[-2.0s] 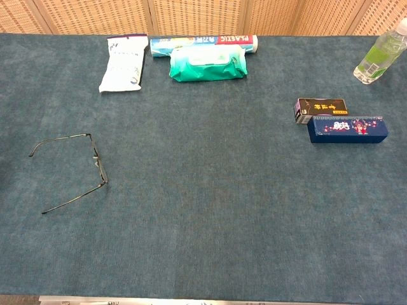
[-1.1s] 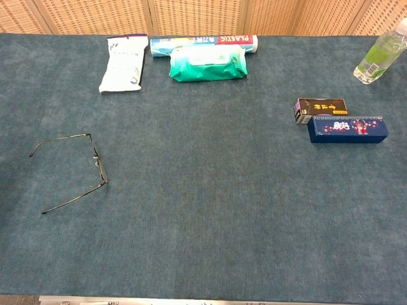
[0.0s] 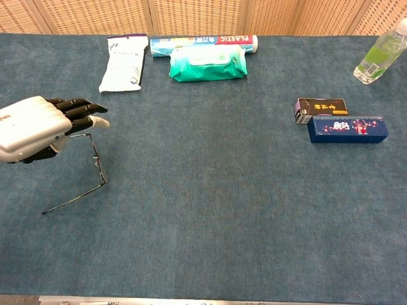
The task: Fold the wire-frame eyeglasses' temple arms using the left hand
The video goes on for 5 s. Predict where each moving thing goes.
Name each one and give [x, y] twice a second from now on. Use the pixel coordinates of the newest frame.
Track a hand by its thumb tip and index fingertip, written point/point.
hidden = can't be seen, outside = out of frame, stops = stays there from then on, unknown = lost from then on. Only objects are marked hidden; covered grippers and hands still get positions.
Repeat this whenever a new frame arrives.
wire-frame eyeglasses: [76, 169] [76, 169] [76, 169] [72, 170] [62, 171] [53, 174] [50, 177] stops
left robot hand: [67, 135]/[109, 126] [90, 139]/[125, 132] [81, 139]/[113, 134] [66, 141]/[94, 137] [46, 144]/[73, 140] [22, 149]/[49, 144] [6, 152]/[34, 148] [1, 142]/[22, 146] [4, 144]/[13, 160] [13, 148]/[30, 165] [23, 149]/[40, 166]

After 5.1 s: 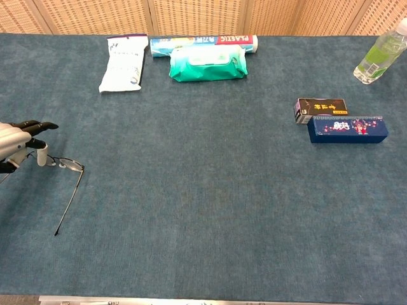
wire-frame eyeglasses: [49, 177] [49, 175] [54, 158] [60, 141] [60, 146] [60, 149] [60, 151] stops
left robot hand: [25, 149]/[41, 166] [29, 147]/[45, 163] [42, 144]/[56, 159] [52, 141]/[64, 156] [42, 132]/[58, 148] [24, 112]/[50, 127] outside outside outside outside [26, 125]/[34, 71]

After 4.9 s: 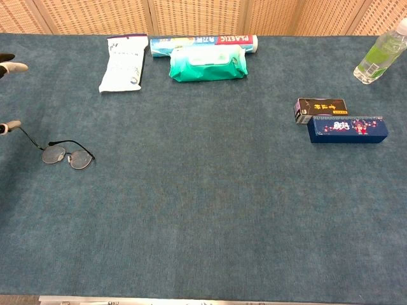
left robot hand: [20, 123]/[28, 68] [45, 135]/[57, 84] [57, 144]/[70, 96] [53, 142]/[66, 93] [44, 132]/[54, 77] [52, 128]/[64, 67] [81, 134]/[99, 72] [81, 130]/[98, 71] [69, 129]/[83, 70] [80, 130]/[95, 70] [78, 131]/[92, 73]

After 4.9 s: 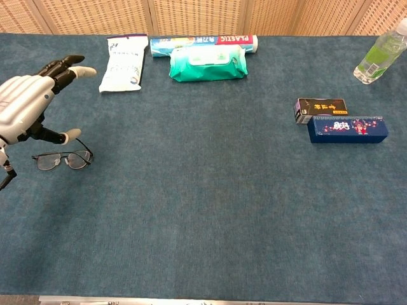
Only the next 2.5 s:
wire-frame eyeglasses: [65, 156] [64, 156] [63, 157] [62, 158] [65, 163] [68, 165]
left robot hand: [81, 131]/[96, 73] [65, 131]/[76, 72] [50, 135]/[59, 79] [44, 143]/[52, 90] [47, 157]/[56, 108] [51, 160]/[60, 112]

